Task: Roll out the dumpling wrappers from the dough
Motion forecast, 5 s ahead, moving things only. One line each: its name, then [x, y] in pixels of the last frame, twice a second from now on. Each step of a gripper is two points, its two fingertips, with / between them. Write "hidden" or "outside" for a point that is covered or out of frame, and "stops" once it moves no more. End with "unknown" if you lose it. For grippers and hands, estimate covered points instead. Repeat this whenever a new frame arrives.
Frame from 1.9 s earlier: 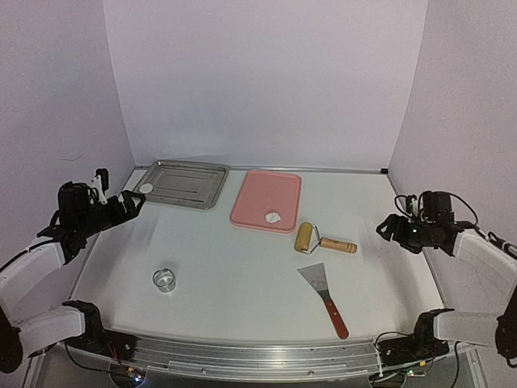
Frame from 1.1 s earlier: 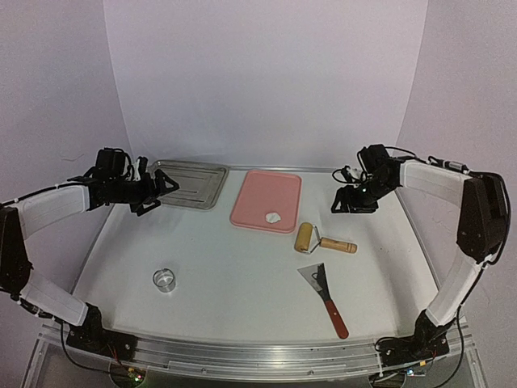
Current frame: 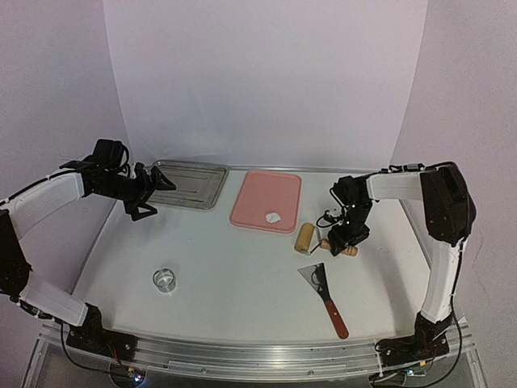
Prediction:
wooden dough roller: [322, 242] [322, 234] [321, 221] [290, 191] [277, 192] [278, 198] [278, 198] [276, 198] [272, 194] [259, 181] [248, 170]
left gripper: [176, 188]/[158, 212] [184, 190]/[165, 214] [224, 175]/[204, 200] [269, 185]/[249, 210] [276, 187]/[261, 207] [281, 197]/[270, 212] [279, 199]/[270, 212] [277, 199]/[269, 211] [272, 195]/[267, 206] [262, 180]/[257, 191] [254, 167]/[249, 179]
right gripper: [334, 255]/[342, 245] [335, 252]/[342, 244] [327, 241]/[338, 234] [291, 214]/[303, 212] [274, 217]/[287, 215] [277, 220]/[290, 217] [275, 218]/[289, 216] [272, 216]/[288, 215] [267, 208]/[287, 210] [265, 187]/[282, 198] [261, 171]/[275, 188]

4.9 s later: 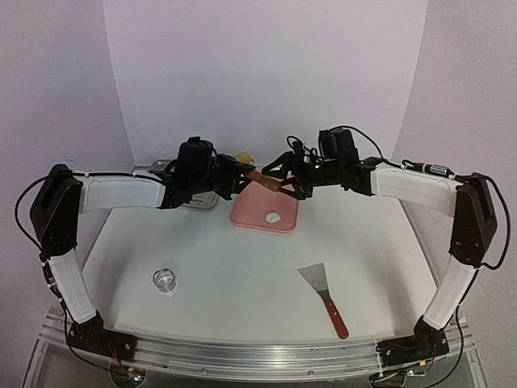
wooden dough roller: [249, 171] [244, 168] [240, 165] [237, 163] [236, 163] [238, 165] [267, 176] [304, 190] [310, 188] [316, 192] [321, 201]
left gripper: [255, 168]/[250, 179] [251, 165]/[246, 177] [246, 162]/[242, 174] [244, 160]/[239, 173] [243, 160]/[238, 173] [244, 161]/[240, 178] [241, 178]/[230, 192] [237, 199]/[217, 209] [238, 211]/[225, 214] [236, 214]/[229, 215] [234, 214]/[230, 216]
right gripper: [263, 171]/[278, 188] [258, 170]/[268, 185] [253, 168]/[259, 182] [251, 167]/[256, 182] [248, 168]/[251, 183] [248, 171]/[252, 181] [276, 179]/[282, 187] [312, 188]/[320, 195] [319, 186]/[328, 193] [326, 190]/[335, 197] [330, 199]/[339, 206]

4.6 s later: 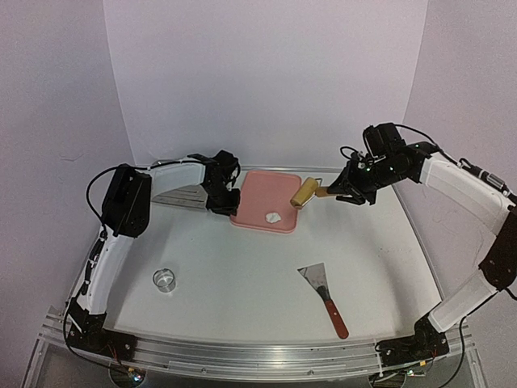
wooden dough roller: [317, 192] [322, 203] [302, 219] [281, 244] [280, 251] [280, 251] [279, 248] [276, 240] [273, 237] [267, 246] [265, 250]
pink tray: [267, 200] [267, 201] [254, 234] [252, 241] stops
white dough piece: [273, 217] [273, 217] [262, 254] hidden [258, 264] [258, 264] [256, 264] [253, 265] stops
left gripper: [236, 214]/[230, 215] [233, 214]/[229, 216] [217, 250]/[213, 252] [214, 258]/[211, 261] [213, 261]/[211, 264] stops
right gripper: [327, 191]/[336, 198] [331, 201]/[340, 209] [317, 213]/[326, 221] [294, 236]/[303, 242] [290, 243]/[301, 248] [289, 244]/[300, 248] [287, 241]/[298, 245] [285, 232]/[295, 236] [281, 229]/[292, 233] [277, 237]/[287, 242] [275, 243]/[286, 247]

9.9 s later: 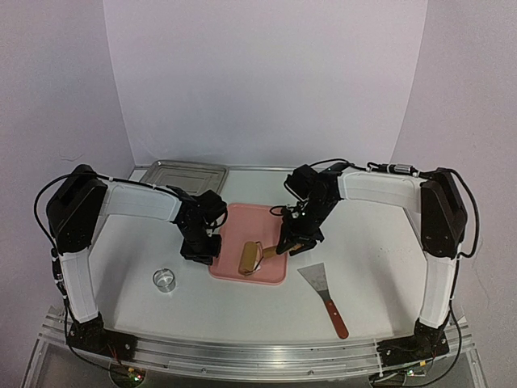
wooden dough roller: [265, 255] [263, 255] [261, 255] [266, 243] [270, 236] [282, 217] [268, 197] [260, 196] [259, 193] [255, 179] [251, 165]
white dough piece: [250, 266] [249, 266] [249, 266] [252, 254] [256, 245] [250, 240] stops
left gripper: [213, 262]/[211, 265] [213, 262]/[210, 265] [212, 262]/[210, 265] [215, 262]/[213, 265] [218, 260]/[215, 264] [209, 246]/[201, 248] [231, 205]/[205, 218] [256, 171]/[236, 192] [261, 186]/[255, 198] [255, 168]/[251, 181] [249, 150]/[248, 164]
right gripper: [277, 252]/[290, 255] [275, 253]/[288, 255] [273, 255]/[287, 255] [274, 266]/[287, 264] [277, 267]/[289, 264] [288, 248]/[300, 245] [284, 233]/[295, 229] [279, 235]/[291, 230] [277, 229]/[289, 225] [274, 204]/[285, 210] [271, 180]/[281, 195]

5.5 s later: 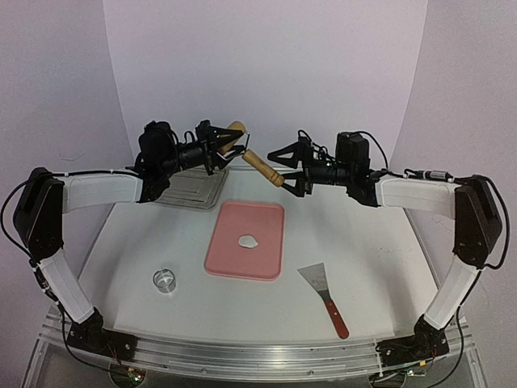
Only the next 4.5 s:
wooden dough roller: [248, 152] [245, 152] [243, 155] [243, 159] [262, 190] [274, 214] [270, 223] [269, 229] [265, 229] [269, 233]
left gripper: [244, 133]/[245, 149] [239, 138]/[240, 152] [236, 142]/[237, 156] [233, 147]/[232, 161] [222, 173]/[211, 190] [214, 205]/[197, 221] [215, 238]/[200, 244] [220, 246]/[205, 248] [214, 246]/[208, 248] [218, 249]/[214, 252]
right gripper: [268, 157]/[278, 181] [268, 151]/[277, 172] [261, 150]/[266, 170] [259, 156]/[262, 174] [277, 184]/[282, 196] [286, 205]/[293, 214] [280, 213]/[288, 220] [278, 219]/[287, 225] [274, 218]/[283, 225] [277, 222]/[287, 228]

